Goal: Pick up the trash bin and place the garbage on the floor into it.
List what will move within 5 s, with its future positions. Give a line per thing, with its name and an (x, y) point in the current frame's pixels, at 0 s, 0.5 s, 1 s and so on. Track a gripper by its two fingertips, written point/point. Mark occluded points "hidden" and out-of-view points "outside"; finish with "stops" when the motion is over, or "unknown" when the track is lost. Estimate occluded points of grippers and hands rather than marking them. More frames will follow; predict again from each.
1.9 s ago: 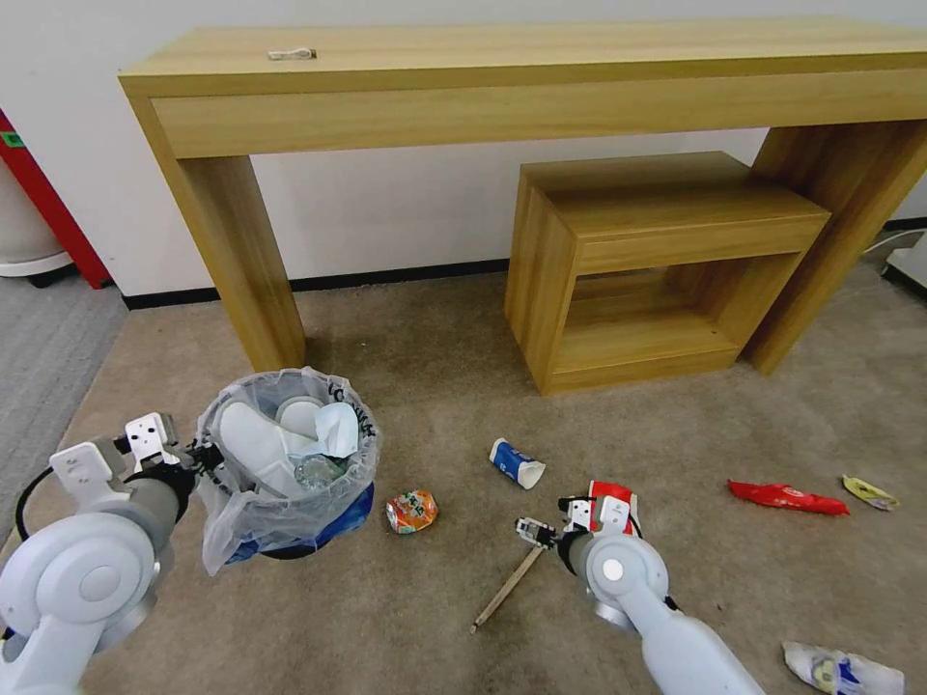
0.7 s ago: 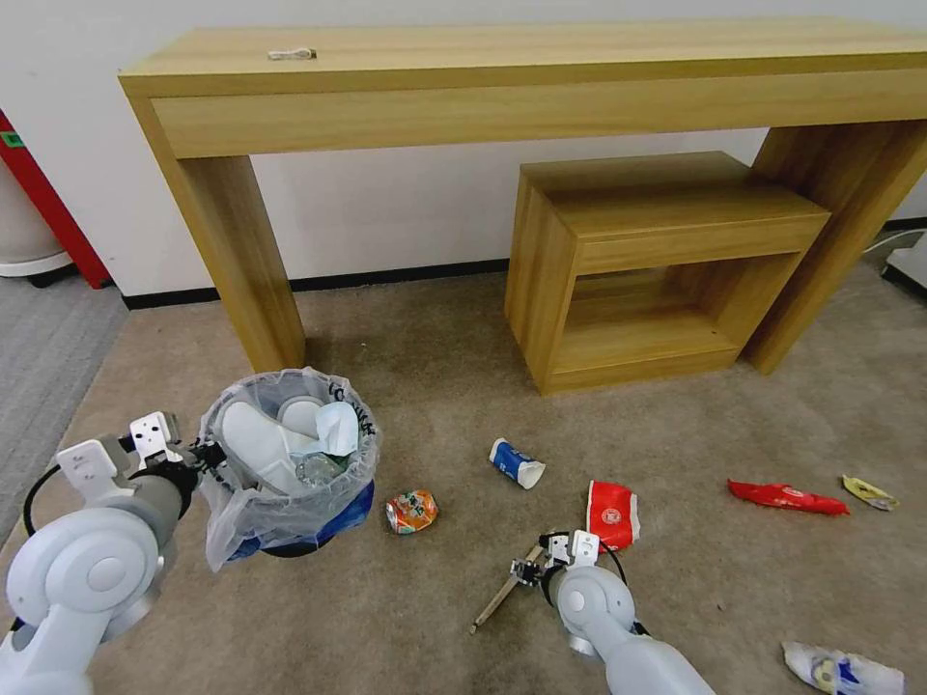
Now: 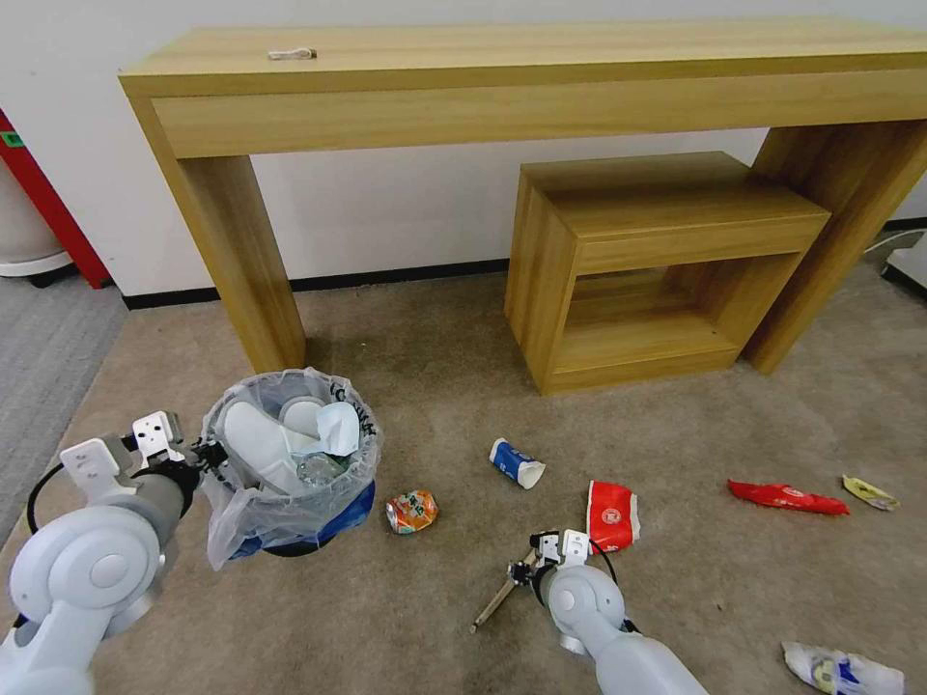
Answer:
trash bin with plastic liner: (294, 463) (294, 464) (294, 465) (304, 469) (345, 488) (387, 508) (390, 511) (392, 513) (392, 508) stops
wooden stick: (513, 581) (513, 581) (514, 581) (516, 563) (488, 462) (461, 361) (418, 380) (385, 397) (392, 403) (409, 403) (409, 418)
robot's left gripper: (223, 435)/(225, 435) (223, 436)/(225, 436) (223, 436)/(225, 436) (224, 436)/(226, 436) (263, 447)/(265, 447) (321, 472)/(323, 471) (335, 481)/(337, 480) (328, 472)/(329, 472) (325, 467)/(327, 467) stops
robot's right gripper: (534, 572)/(511, 565) (533, 571)/(512, 565) (533, 570)/(521, 567) (528, 559)/(528, 559) (529, 422)/(529, 422) (459, 363)/(459, 363) (408, 371)/(408, 372) (394, 403)/(394, 404) (405, 404)/(394, 434) (423, 398)/(401, 468) (419, 424)/(398, 500)

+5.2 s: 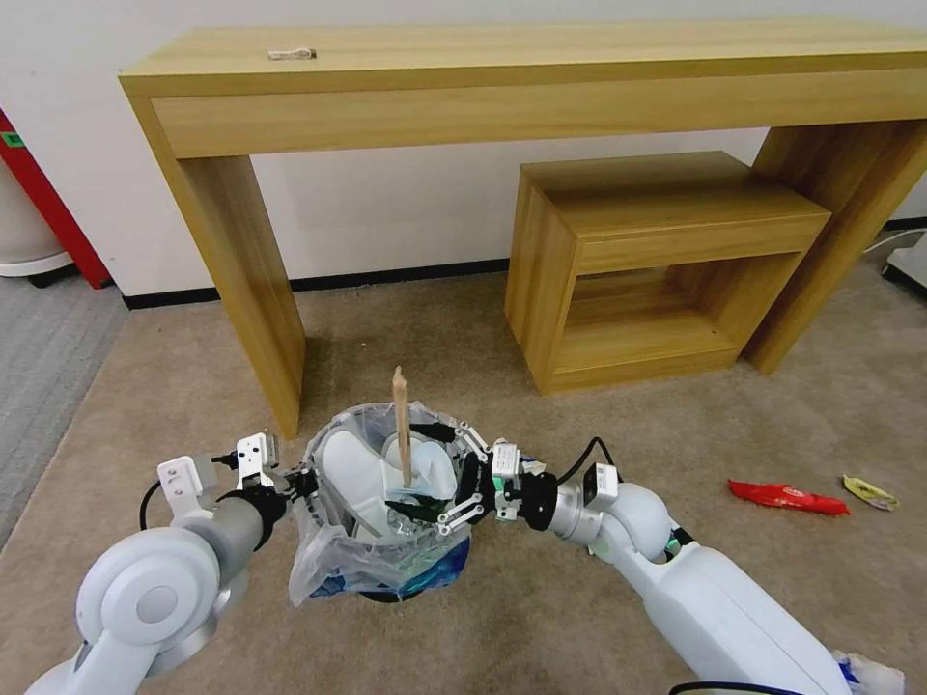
trash bin with plastic liner: (391, 502) (384, 500) (352, 495) (319, 490) (287, 485) (274, 463) (274, 460) (278, 463) (280, 461) stops
wooden stick: (404, 427) (392, 472) (360, 482) (327, 491) (294, 501) (280, 479) (280, 476) (283, 480) (286, 480) (289, 483) (293, 482)
crushed orange can: hidden hidden hidden hidden (411, 511) (411, 511) (411, 538) stops
blue paper cup: (517, 463) (517, 463) (517, 463) (517, 463) (517, 463) (517, 463) (521, 486) stops
flattened red paper cup: (613, 517) (613, 517) (613, 517) (613, 517) (613, 517) (613, 517) (621, 544) stops
robot's left gripper: (325, 463)/(327, 462) (321, 461)/(323, 461) (317, 459)/(319, 458) (278, 452)/(280, 452) (222, 453)/(223, 453) (194, 434)/(196, 433) (196, 434)/(198, 433) (201, 436)/(202, 435) (205, 433)/(207, 432) stops
robot's right gripper: (412, 430)/(391, 506) (418, 434)/(400, 509) (440, 398)/(415, 467) (537, 336)/(487, 370) (621, 336)/(562, 350) (624, 345)/(565, 358) (613, 350)/(556, 365) (605, 366)/(548, 380) (530, 413)/(483, 433) (457, 465)/(418, 497) (451, 475)/(422, 518)

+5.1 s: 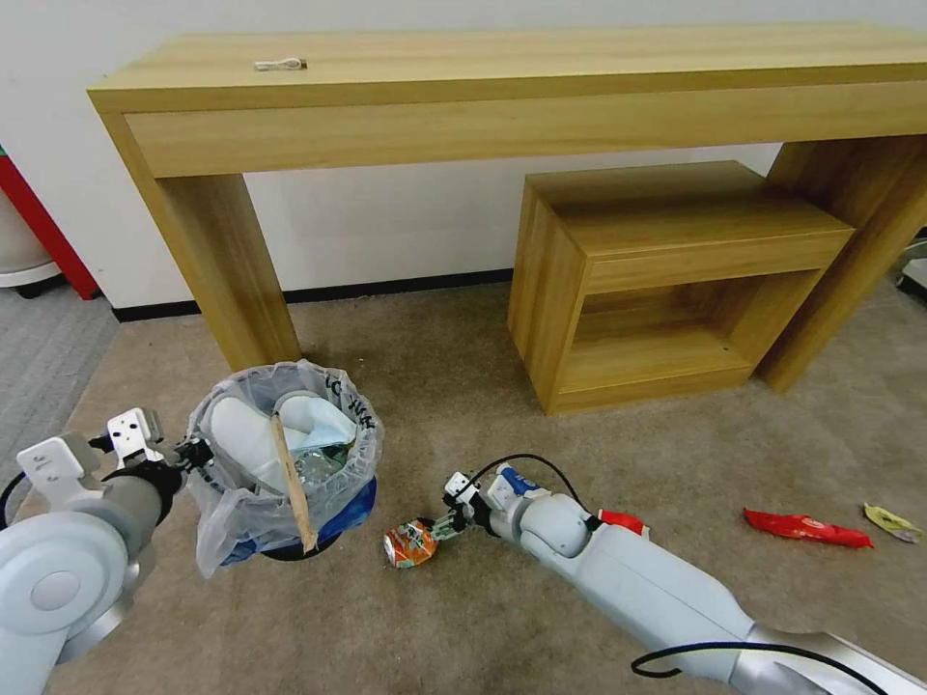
crushed orange can: (411, 544) (411, 544) (411, 544) (411, 543) (418, 527) (468, 469) (498, 433) stops
robot's right gripper: (450, 479)/(420, 520) (441, 491)/(409, 527) (442, 509)/(410, 546) (446, 520)/(422, 547) (433, 525)/(422, 538) (432, 523)/(432, 523) (429, 520)/(429, 521) (465, 480)/(451, 496) (485, 447)/(452, 476) (515, 456)/(482, 486) (564, 466)/(535, 500)

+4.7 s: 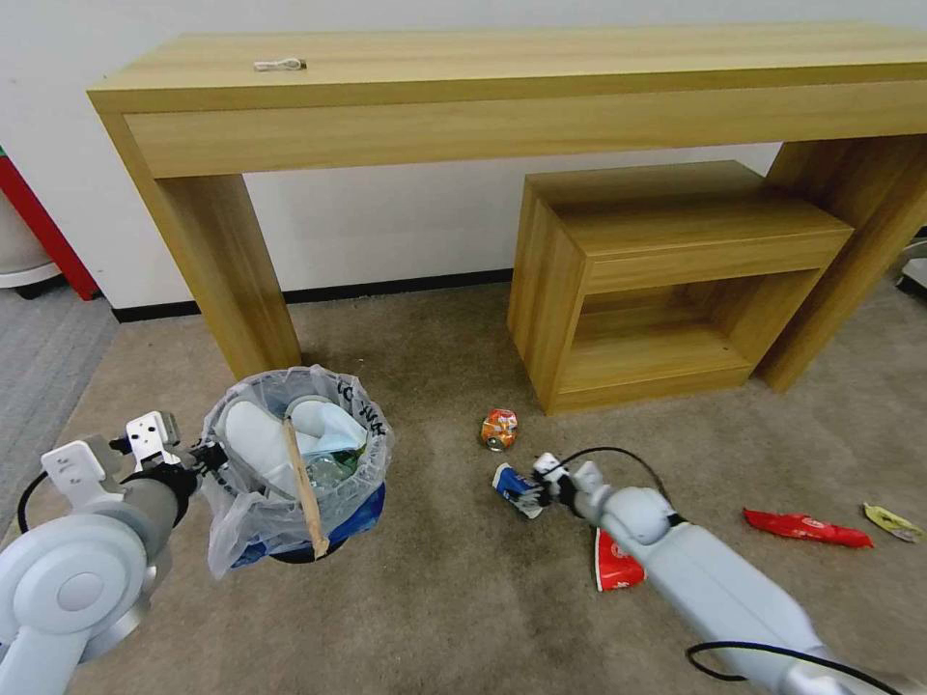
trash bin with plastic liner: (298, 465) (300, 466) (300, 466) (300, 466) (300, 466) (301, 466) (310, 473) (325, 484) (342, 491) (353, 490) (353, 489)
wooden stick: (306, 488) (307, 489) (307, 489) (307, 489) (307, 489) (307, 488) (315, 496) (329, 509) (344, 518) (354, 520) (355, 520)
blue paper cup: (521, 492) (517, 496) (506, 504) (503, 505) (503, 505) (503, 504) (496, 468) (484, 409) (443, 392) (391, 420) (387, 425)
robot's left gripper: (225, 436)/(227, 436) (228, 436)/(230, 436) (226, 438)/(228, 437) (226, 438)/(229, 437) (227, 437)/(229, 436) (228, 437)/(230, 436) (228, 437)/(230, 436) (242, 443)/(244, 442) (271, 460)/(273, 460) (285, 457)/(287, 456) (283, 455)/(285, 454)
robot's right gripper: (542, 459)/(511, 492) (556, 467)/(527, 500) (523, 470)/(496, 505) (511, 476)/(486, 512) (507, 490)/(489, 519) (506, 497)/(497, 511) (505, 488)/(503, 491) (510, 411)/(508, 414) (431, 374)/(428, 379) (378, 417)/(376, 422) (390, 406)/(379, 443)

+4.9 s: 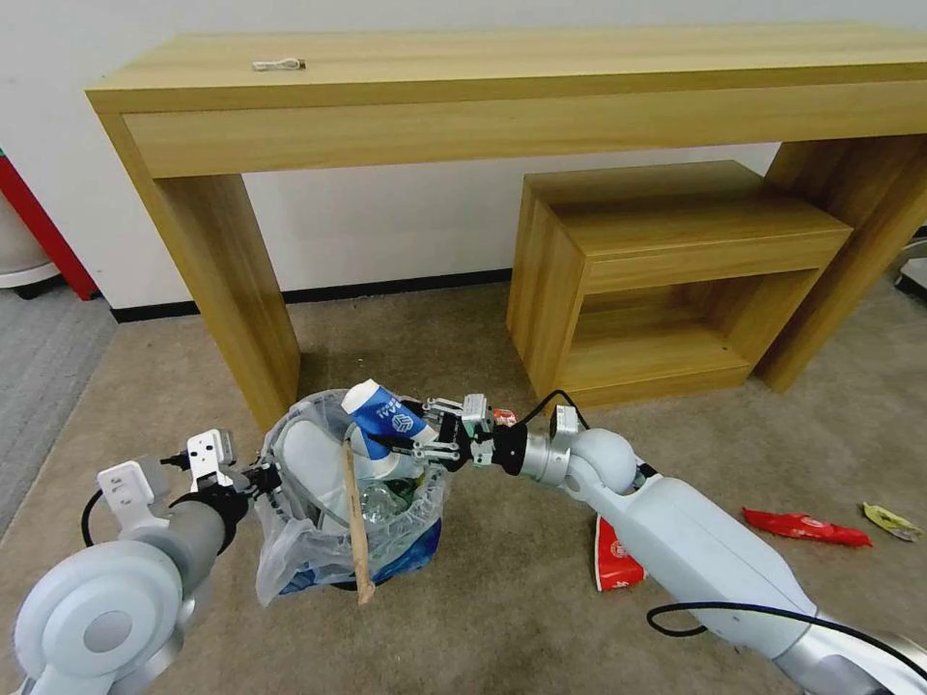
trash bin with plastic liner: (355, 489) (346, 487) (339, 485) (334, 483) (329, 482) (322, 483) (314, 483) stops
wooden stick: (356, 521) (347, 515) (340, 510) (335, 508) (331, 507) (326, 507) (321, 508) stops
crushed orange can: (498, 430) (498, 430) (498, 430) (498, 430) (498, 430) (496, 430) (494, 430) (483, 429) stops
blue paper cup: (388, 424) (381, 429) (374, 431) (368, 431) (362, 430) (356, 431) (350, 433) stops
flattened red paper cup: (623, 550) (623, 550) (623, 550) (623, 550) (622, 550) (621, 550) (619, 549) (609, 544) (604, 542) stops
robot's left gripper: (285, 455)/(286, 454) (275, 452)/(277, 452) (263, 451)/(265, 450) (260, 449)/(262, 448) (247, 450)/(249, 449) (242, 449)/(244, 449) stops
robot's right gripper: (385, 407)/(376, 440) (448, 358)/(420, 412) (585, 380)/(532, 393) (691, 476)/(630, 481) (692, 480)/(633, 481) (692, 492)/(633, 494) (694, 497)/(635, 501) (689, 496)/(631, 500) (684, 495)/(627, 499) (680, 506)/(623, 511) (674, 527)/(618, 533)

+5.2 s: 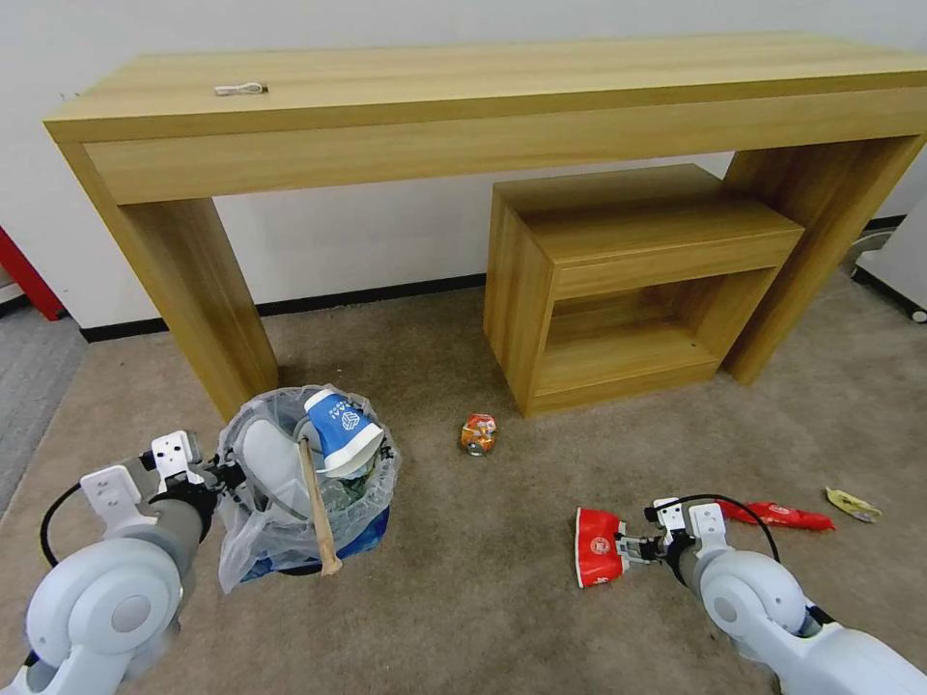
trash bin with plastic liner: (310, 481) (313, 483) (314, 484) (313, 484) (314, 484) (315, 484) (315, 484) (315, 484) (315, 485) (322, 490) (344, 507)
wooden stick: (317, 507) (319, 509) (320, 509) (319, 508) (321, 508) (322, 508) (323, 509) (322, 510) (323, 511) (329, 517) (348, 531)
blue paper cup: (343, 433) (347, 435) (349, 435) (348, 434) (349, 434) (349, 435) (350, 435) (350, 436) (350, 438) (356, 443) (379, 458)
flattened red paper cup: (601, 547) (603, 544) (604, 542) (604, 543) (605, 547) (605, 550) (605, 550) (605, 551) (607, 550) (594, 449) (557, 354)
robot's left gripper: (238, 451)/(240, 450) (242, 453)/(244, 453) (242, 452)/(244, 451) (241, 453)/(243, 452) (243, 453)/(245, 453) (243, 453)/(245, 452) (244, 454)/(246, 453) (244, 454)/(246, 454) (244, 455)/(246, 455) (250, 458)/(252, 457) (272, 470)/(274, 470)
robot's right gripper: (672, 528)/(616, 534) (673, 525)/(617, 530) (669, 523)/(613, 527) (667, 527)/(612, 532) (665, 528)/(611, 535) (652, 538)/(602, 549) (654, 547)/(607, 558) (625, 542)/(606, 547) (619, 541)/(619, 541) (610, 449)/(610, 449) (576, 339)/(576, 339)

